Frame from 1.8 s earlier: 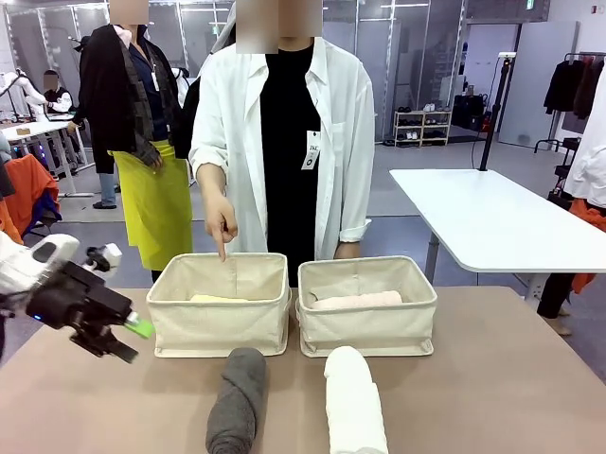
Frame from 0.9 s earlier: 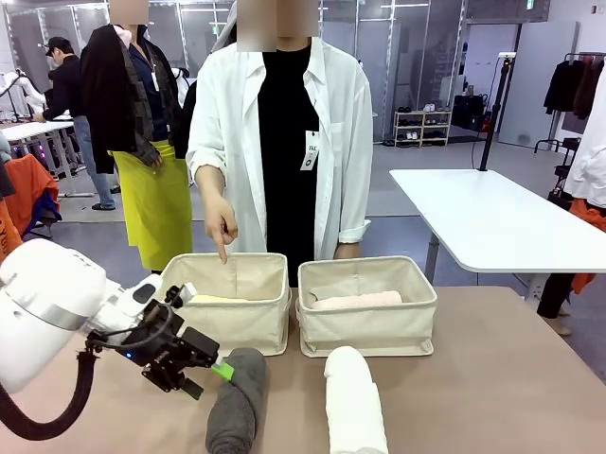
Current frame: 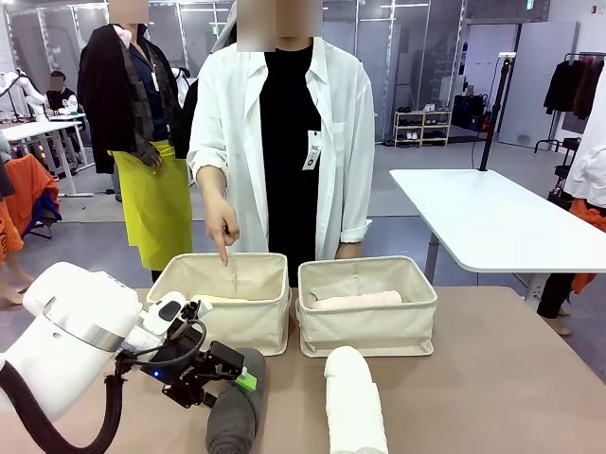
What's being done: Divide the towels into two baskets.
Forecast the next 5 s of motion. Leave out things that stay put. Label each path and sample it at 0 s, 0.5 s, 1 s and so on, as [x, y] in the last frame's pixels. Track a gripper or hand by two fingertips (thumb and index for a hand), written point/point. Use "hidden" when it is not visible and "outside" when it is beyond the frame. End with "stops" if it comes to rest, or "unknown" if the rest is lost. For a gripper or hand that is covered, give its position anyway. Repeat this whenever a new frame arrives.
dark gray rolled towel: [237, 402] [238, 402] [236, 395] [219, 361] [178, 335] [166, 313] [168, 315] [192, 272] [207, 278] [221, 284] [222, 290]
hand on the left: [229, 239]/[226, 266] [229, 239]/[225, 266] [229, 239]/[225, 266] [228, 238]/[224, 266] [227, 237]/[222, 265] [227, 236]/[222, 264] [227, 236]/[222, 264] [227, 237]/[222, 264] [232, 240]/[224, 262] [236, 243]/[226, 260] [237, 253]/[229, 267]
robot's left gripper: [256, 385]/[225, 405] [255, 399]/[235, 409] [252, 397]/[238, 403] [235, 356]/[224, 361] [178, 341]/[174, 337] [162, 322]/[167, 307] [161, 323]/[167, 309] [184, 280]/[191, 268] [216, 269]/[221, 259] [213, 280]/[226, 257] [210, 279]/[221, 254]

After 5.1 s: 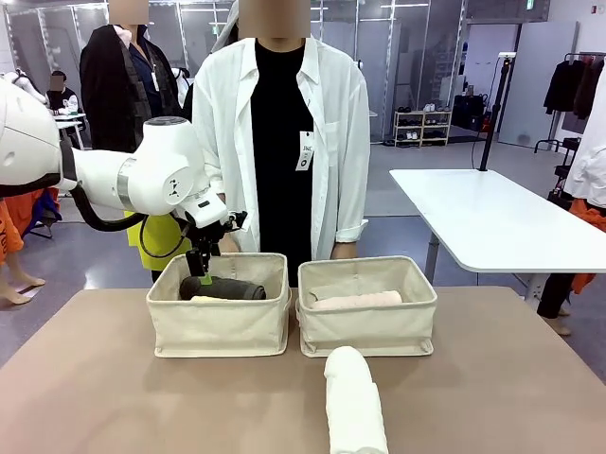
hand on the left: [238, 255]/[229, 270] [238, 257]/[230, 271] [238, 258]/[229, 273] [238, 259]/[230, 273] [240, 259]/[231, 273] [245, 259]/[236, 273] [254, 259]/[245, 273] [268, 258]/[259, 273] [271, 257]/[263, 272] [266, 256]/[257, 271] [258, 256]/[249, 271]
hand on the right: [331, 265]/[339, 278] [333, 264]/[341, 277] [333, 263]/[341, 277] [334, 263]/[341, 276] [335, 263]/[343, 276] [338, 262]/[345, 275] [342, 262]/[349, 275] [357, 236]/[364, 244] [371, 237]/[380, 261] [368, 239]/[376, 263] [364, 241]/[372, 264]
robot's left gripper: [208, 280]/[218, 254] [214, 281]/[225, 255] [214, 277]/[223, 251] [158, 256]/[167, 238] [52, 255]/[67, 253] outside outside outside stops
robot's right gripper: outside outside outside outside outside outside outside outside outside [604, 338]/outside [512, 333]/[492, 303]

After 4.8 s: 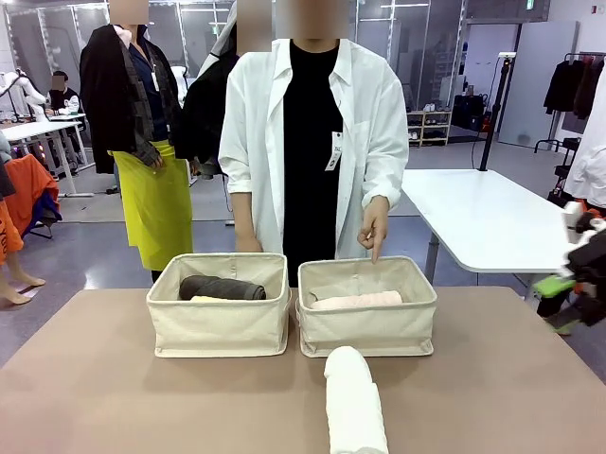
white rolled towel: [354, 407] [354, 407] [354, 407] [354, 407] [352, 407] [351, 409] [352, 409] [373, 396] [423, 366] [460, 338] [459, 344]
hand on the left: [262, 255]/[253, 270] [251, 256]/[242, 272] [242, 258]/[233, 273] [238, 259]/[230, 273] stops
hand on the right: [365, 240]/[373, 264] [362, 241]/[369, 265] [358, 242]/[366, 266] [356, 243]/[364, 267] [354, 243]/[362, 267] [353, 242]/[360, 266] stops
robot's right gripper: [549, 327]/[540, 294] [462, 351]/[430, 325] [416, 369]/[373, 351] [389, 377]/[346, 366] [372, 399]/[328, 391] [360, 411]/[330, 410] [362, 408]/[336, 408] [365, 401]/[347, 402] [415, 356]/[403, 367] [440, 332]/[450, 350] [440, 338]/[450, 355]

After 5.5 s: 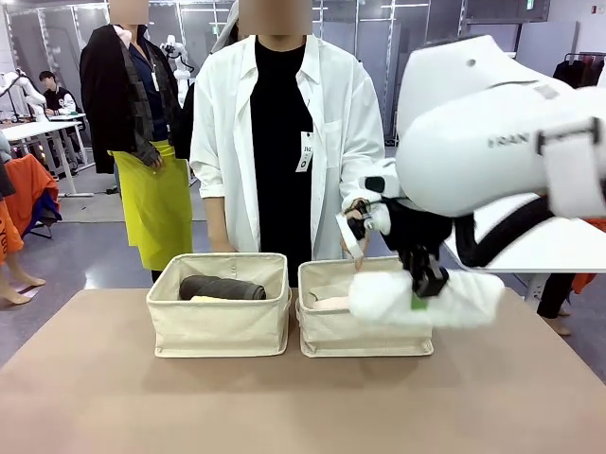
white rolled towel: [426, 299] [390, 288] [360, 282] [357, 294] [353, 299] stops
hand on the right: [350, 246]/[358, 270] [345, 252]/[353, 273] [340, 258]/[348, 275] [338, 263]/[345, 276] [336, 264]/[343, 277] [334, 265]/[341, 278] [332, 265]/[340, 278] [331, 265]/[339, 278] [331, 265]/[339, 278] [335, 264]/[343, 277] [337, 264]/[344, 277]
robot's right gripper: [408, 288]/[415, 303] [369, 265]/[374, 276] [351, 271]/[356, 286] [353, 261]/[362, 285] [356, 256]/[365, 282] [355, 258]/[363, 283] [355, 258]/[364, 283] [378, 240]/[382, 263] [455, 281]/[451, 291] [509, 307]/[511, 296] [591, 332]/outside

